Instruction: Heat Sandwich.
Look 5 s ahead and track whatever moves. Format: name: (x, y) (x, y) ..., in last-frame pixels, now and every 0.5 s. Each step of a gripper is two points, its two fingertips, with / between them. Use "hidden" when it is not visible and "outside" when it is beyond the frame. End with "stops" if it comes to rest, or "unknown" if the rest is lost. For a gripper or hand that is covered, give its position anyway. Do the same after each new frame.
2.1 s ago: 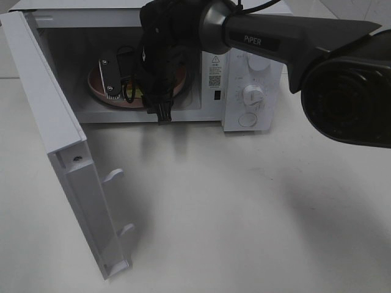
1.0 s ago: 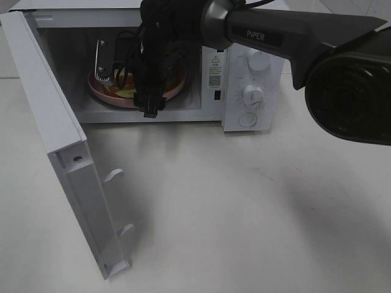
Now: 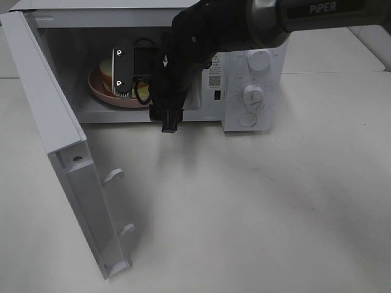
right gripper: (150, 113)/(149, 68) (171, 123)/(170, 74) (191, 133)/(192, 80) (214, 144)/(217, 86) (244, 161)/(250, 98) (294, 189)/(306, 118) outside outside outside outside outside

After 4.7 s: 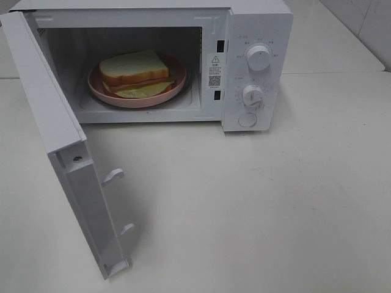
white microwave door: (64, 139) (64, 139) (64, 139) (64, 139) (64, 139) (64, 139) (64, 139) (64, 139) (64, 139) (64, 139) (74, 133)

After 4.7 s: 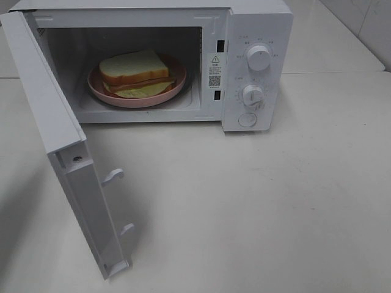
white microwave door: (64, 139) (81, 128) (98, 118) (115, 107) (119, 94) (123, 80) (125, 74) stops
left gripper: outside outside outside (68, 76)/(71, 82) (109, 64)/(112, 69) (149, 53)/(153, 57) (190, 45)/(194, 49) (214, 43)/(218, 46) (219, 42)/(223, 44) (203, 41)/(207, 43) (201, 54)/(206, 57)

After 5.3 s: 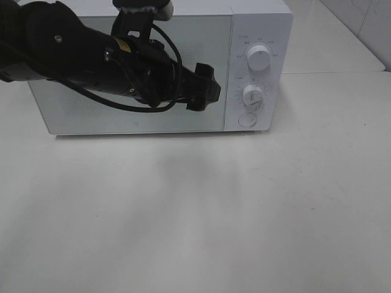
left gripper: (206, 68)/(212, 71) (163, 130)/(168, 126) (85, 149)/(91, 142) (28, 149)/(35, 142) outside outside outside outside outside outside outside

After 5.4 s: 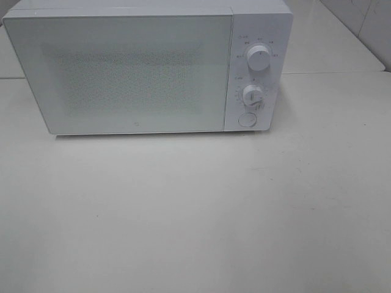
right gripper: outside outside outside outside outside (348, 76)/(349, 70) (311, 81)/(315, 76) (282, 91)/(293, 89) (261, 93)/(283, 95) (245, 97)/(277, 98) (236, 95)/(272, 95)

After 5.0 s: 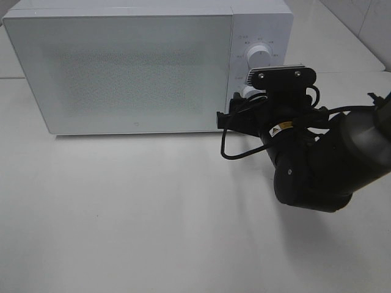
right gripper: (236, 95)/(272, 95) (235, 92)/(270, 92) (233, 94)/(268, 94) (237, 94)/(265, 94) (241, 94)/(263, 94) (242, 93)/(262, 95) (245, 89)/(261, 100) (249, 86)/(256, 103) (253, 85)/(251, 104) stops

